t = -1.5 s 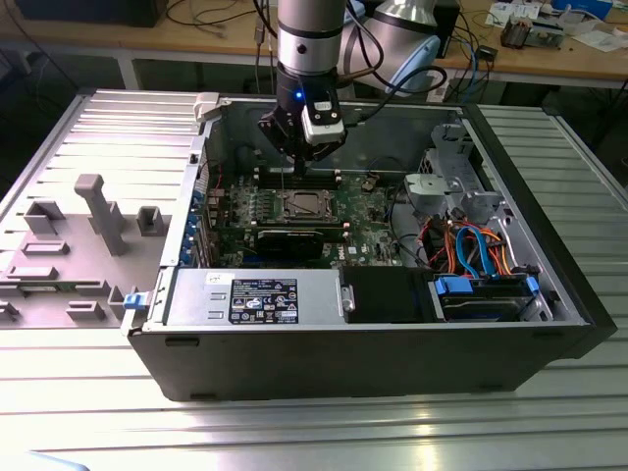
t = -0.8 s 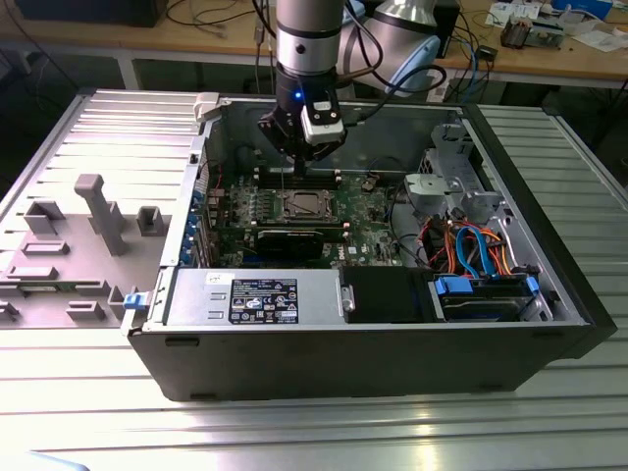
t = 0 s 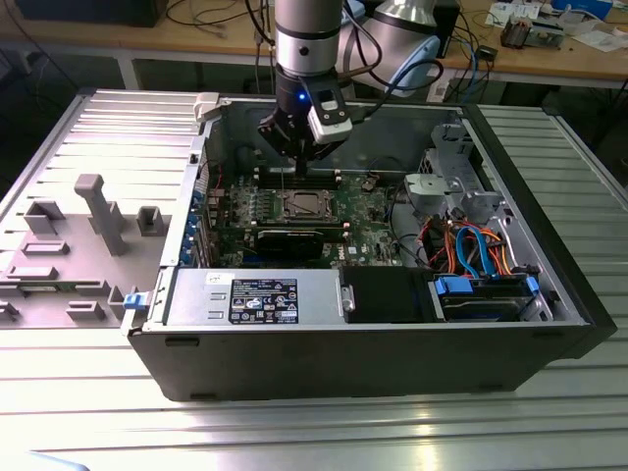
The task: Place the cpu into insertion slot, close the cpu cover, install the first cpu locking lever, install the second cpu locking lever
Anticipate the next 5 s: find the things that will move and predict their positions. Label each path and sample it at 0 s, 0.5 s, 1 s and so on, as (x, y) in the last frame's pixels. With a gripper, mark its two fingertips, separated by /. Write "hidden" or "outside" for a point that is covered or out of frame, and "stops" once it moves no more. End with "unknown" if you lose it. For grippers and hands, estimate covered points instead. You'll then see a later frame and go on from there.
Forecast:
gripper: (301, 176)/(301, 176) (301, 176)/(301, 176) (301, 176)/(301, 176) (301, 176)/(301, 176) (301, 176)/(300, 176) (301, 176)/(300, 176) (295, 176)/(295, 176) (285, 176)/(285, 176) (284, 176)/(284, 176) (278, 176)/(278, 176) (274, 175)/(273, 175)

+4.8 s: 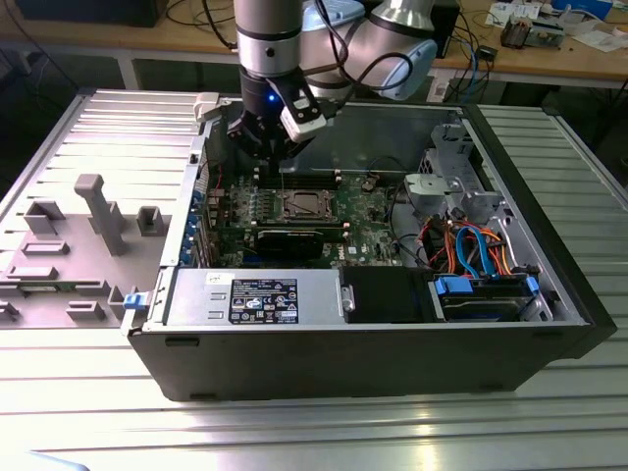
metal CPU locking lever: (283, 181) (283, 181) (283, 181) (283, 181) (283, 181) (290, 181) (301, 182) stops
gripper: (274, 176)/(274, 176) (274, 172)/(273, 173) (274, 170)/(274, 170) (274, 168)/(274, 168) (276, 166)/(276, 166) (281, 166)/(281, 166) (286, 166)/(286, 166) stops

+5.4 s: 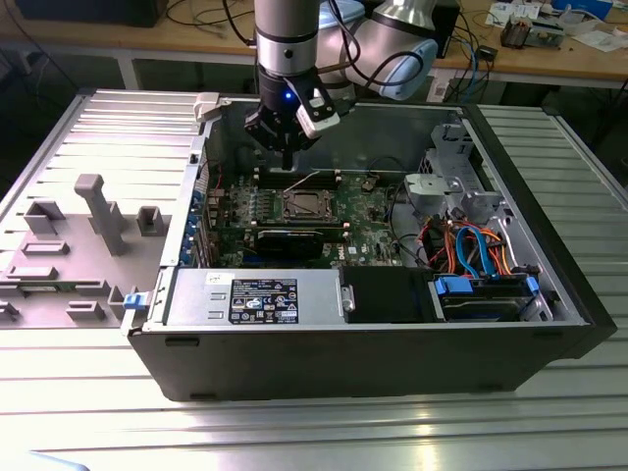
gripper: (287, 166)/(287, 166) (287, 166)/(287, 166) (287, 166)/(287, 166) (288, 168)/(288, 168) (292, 174)/(292, 174) (295, 175)/(295, 175) (297, 177)/(297, 177) stops

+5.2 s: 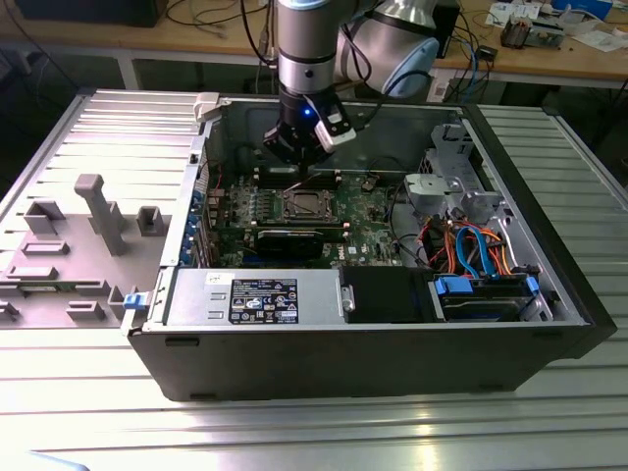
gripper: (302, 178)/(302, 178) (306, 179)/(306, 179) (310, 182)/(310, 182) (314, 184)/(313, 184) stops

